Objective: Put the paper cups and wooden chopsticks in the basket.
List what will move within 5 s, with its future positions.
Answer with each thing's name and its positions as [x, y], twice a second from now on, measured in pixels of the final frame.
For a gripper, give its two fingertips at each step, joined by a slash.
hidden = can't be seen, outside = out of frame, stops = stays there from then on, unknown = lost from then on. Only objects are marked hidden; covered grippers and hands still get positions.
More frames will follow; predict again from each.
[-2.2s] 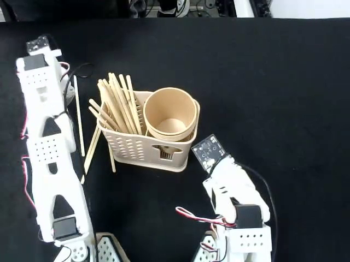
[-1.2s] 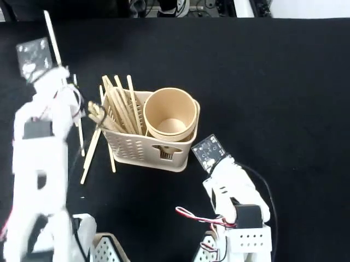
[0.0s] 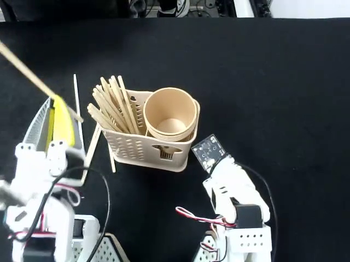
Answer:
wooden chopstick: [39, 82] [62, 85] [85, 88] [108, 92] [115, 103] [120, 109] stops
wooden chopstick: [79, 115] [79, 115] [79, 115] [79, 115] [79, 115] [79, 115] [79, 115] [79, 115] hidden [49, 102] [33, 93]
left gripper: [50, 97]/[56, 95] [69, 96]/[76, 96] [88, 96]/[97, 97] [107, 96]/[118, 98] [40, 94]/[52, 88] [10, 95]/[23, 85] [35, 99]/[48, 91] [60, 103]/[74, 98] [68, 103]/[75, 101] [53, 97]/[57, 97] [24, 73]/[30, 71]

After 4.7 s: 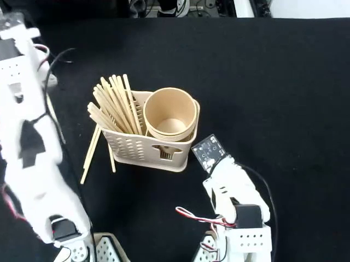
wooden chopstick: [49, 102] [32, 88] [61, 82] [108, 93] [117, 101] [124, 108] stops
wooden chopstick: [108, 129] [108, 129] [108, 129] [108, 129] [108, 129] [108, 129] [108, 129] [108, 129] hidden [97, 106] [97, 106]
left gripper: [45, 94]/[49, 93] [25, 70]/[32, 68] [66, 85]/[76, 83] [98, 92]/[108, 92] [71, 99]/[86, 96] [54, 106]/[72, 100] [73, 109]/[90, 104] [86, 110]/[101, 107] [87, 108]/[99, 106] [80, 104]/[90, 102] [78, 98]/[90, 95]

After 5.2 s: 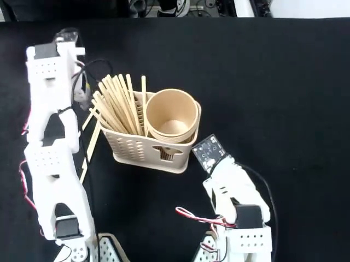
wooden chopstick: [97, 106] [97, 106] hidden hidden hidden [62, 103] [63, 108] stops
wooden chopstick: [94, 143] [94, 143] hidden hidden hidden [44, 104] [34, 89] [44, 96] [67, 100] [94, 103] [109, 105]
wooden chopstick: [96, 130] [96, 130] hidden hidden hidden [37, 92] [26, 85] [35, 100] [63, 109] [94, 117] [113, 122]
left gripper: [75, 97]/[89, 93] [85, 109]/[99, 106] [82, 107]/[86, 106] [63, 95]/[67, 94] [43, 83]/[48, 81] [24, 71]/[30, 69] [10, 67]/[18, 64] [15, 85]/[28, 84] [41, 89]/[61, 90] [72, 90]/[100, 91] [70, 84]/[97, 82]

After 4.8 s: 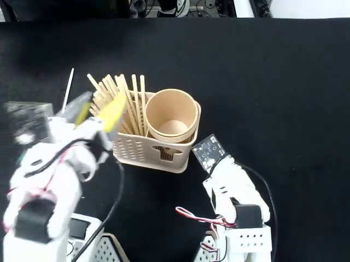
wooden chopstick: [63, 108] [63, 108] [63, 108] [59, 107] [53, 106] [53, 75] [73, 78] [98, 90] [111, 100] [117, 110] [117, 110]
wooden chopstick: [109, 105] [109, 105] [109, 105] [109, 105] [109, 105] [108, 114] [110, 117] [113, 118] stops
left gripper: [91, 91]/[124, 92] [38, 72]/[57, 67] [54, 95]/[72, 90] [57, 103]/[69, 98] [50, 101]/[55, 100] [53, 81]/[59, 79] [69, 81]/[82, 80] [88, 88]/[109, 88] [81, 103]/[108, 95] [42, 112]/[60, 100] [38, 129]/[47, 120]
right gripper: [211, 168]/[215, 165] [211, 168]/[215, 165] [211, 168]/[215, 165] [211, 168]/[215, 165] [211, 168]/[215, 165] [211, 168]/[215, 165] [211, 168]/[215, 165] [211, 168]/[215, 165] [211, 168]/[215, 165] [211, 168]/[215, 165] [220, 167]/[225, 165]

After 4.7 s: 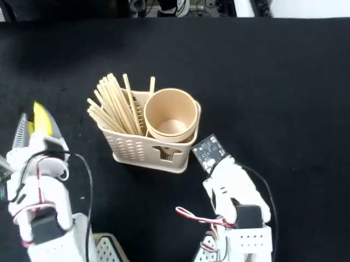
left gripper: [24, 113]/[35, 101] [46, 140]/[54, 133] [69, 167]/[74, 166] stops
right gripper: [211, 168]/[215, 165] [226, 166]/[231, 165] [242, 164]/[247, 164] [242, 165]/[247, 165] stops

